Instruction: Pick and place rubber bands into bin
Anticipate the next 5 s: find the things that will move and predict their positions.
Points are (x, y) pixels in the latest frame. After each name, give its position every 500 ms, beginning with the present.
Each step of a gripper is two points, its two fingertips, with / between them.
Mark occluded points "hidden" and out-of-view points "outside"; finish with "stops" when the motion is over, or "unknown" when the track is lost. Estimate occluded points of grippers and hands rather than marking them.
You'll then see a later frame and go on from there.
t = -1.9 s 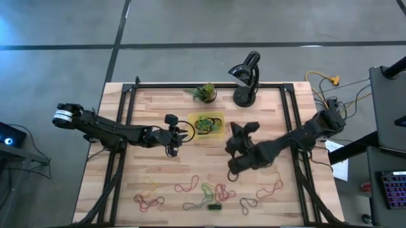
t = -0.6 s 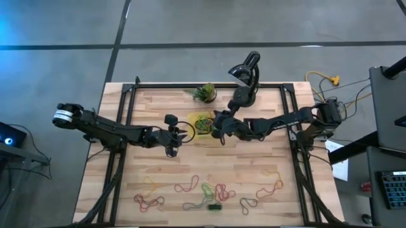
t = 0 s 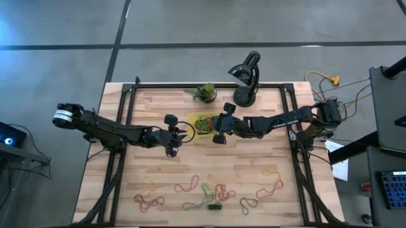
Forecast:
red rubber band: (187, 184) (187, 184) (187, 184) (187, 184) (187, 184) (187, 184) (189, 174) (191, 164) (193, 153) (196, 141) (199, 128)
robot's left gripper: (187, 131)/(186, 134) (184, 147)/(183, 149) (187, 171)/(185, 173) (198, 176)/(196, 178) (198, 175)/(197, 177) (197, 172)/(196, 174) (196, 173)/(196, 173) (195, 161)/(195, 161) (195, 145)/(195, 145) (198, 118)/(198, 118) (201, 112)/(201, 112)
robot's right gripper: (211, 120)/(212, 118) (212, 126)/(213, 120) (217, 136)/(218, 131) (220, 141)/(220, 138) stops

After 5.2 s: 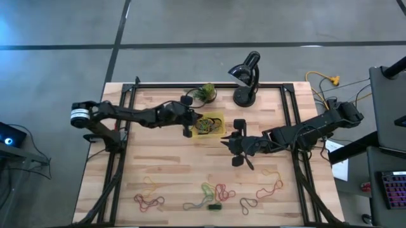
robot's left gripper: (202, 115)/(202, 115) (202, 114)/(202, 114) (202, 112)/(202, 115) (198, 113)/(198, 117) (194, 117)/(194, 122) (184, 140)/(182, 145) (179, 144)/(178, 149) stops
robot's right gripper: (221, 141)/(221, 139) (221, 141)/(221, 139) (221, 141)/(221, 139) (221, 141)/(221, 139) (228, 146)/(229, 144) (247, 164)/(248, 162) (258, 176)/(258, 174) (259, 177)/(260, 175) stops

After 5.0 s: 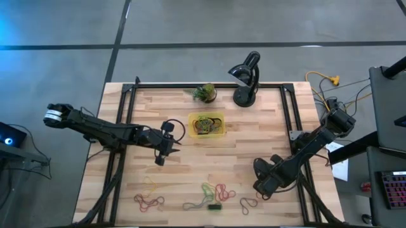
yellow rubber band: hidden hidden hidden hidden hidden (233, 154) (222, 135) (217, 130) (213, 125) stops
robot's right gripper: (261, 176)/(262, 174) (263, 173)/(264, 172) (265, 174)/(265, 174) (260, 171)/(260, 171) (244, 163)/(244, 163) (232, 148)/(232, 148) (220, 124)/(220, 124) (213, 115)/(213, 115) (211, 112)/(211, 112) (210, 115)/(210, 115) (212, 126)/(212, 126)

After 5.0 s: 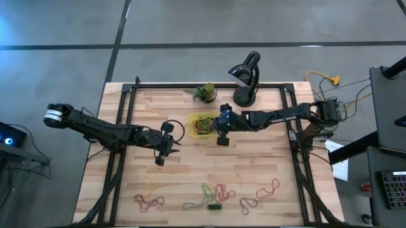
yellow rubber band: (149, 187) (149, 187) (149, 187) hidden hidden hidden hidden hidden hidden (165, 170) (173, 158)
robot's left gripper: (181, 145)/(180, 149) (181, 145)/(180, 149) (173, 154)/(172, 158) (164, 174)/(161, 179) (156, 182)/(154, 187) (154, 180)/(153, 185) (154, 178)/(154, 181) (154, 176)/(154, 176) (158, 168)/(158, 168) (167, 165)/(167, 165) (173, 152)/(173, 152)
robot's right gripper: (212, 126)/(212, 126) (210, 129)/(211, 124) (209, 134)/(209, 128) (211, 146)/(210, 142) (215, 159)/(214, 155) (217, 163)/(216, 160) stops

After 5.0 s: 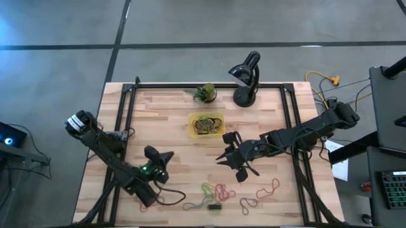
yellow rubber band: (173, 158) (177, 136) (195, 129) (198, 126) (202, 125) stops
robot's left gripper: (173, 152)/(173, 152) (176, 129)/(176, 129) (193, 123)/(193, 123) (197, 116)/(197, 116) (202, 117)/(202, 117) (204, 116)/(203, 118) (199, 119)/(198, 122) (179, 143)/(177, 147) (171, 149)/(170, 153) stops
robot's right gripper: (217, 163)/(216, 160) (217, 163)/(216, 160) (218, 163)/(217, 160) (218, 163)/(217, 160) (218, 163)/(217, 161) (218, 163)/(217, 161) (218, 163)/(217, 161) (217, 171)/(217, 169) (210, 184)/(209, 182) (207, 189)/(206, 187) (207, 188)/(205, 182)

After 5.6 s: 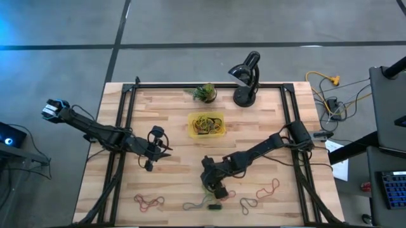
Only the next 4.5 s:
green rubber band: (208, 192) (208, 190) (206, 185) hidden hidden hidden hidden hidden hidden (207, 135)
robot's right gripper: (206, 186)/(204, 182) (204, 182)/(204, 182) (204, 178)/(204, 178) (213, 159)/(213, 159) (213, 165)/(213, 161) (213, 165)/(212, 159) (214, 163)/(214, 161) (214, 161)/(214, 161) (209, 161)/(209, 161) (208, 135)/(208, 135)

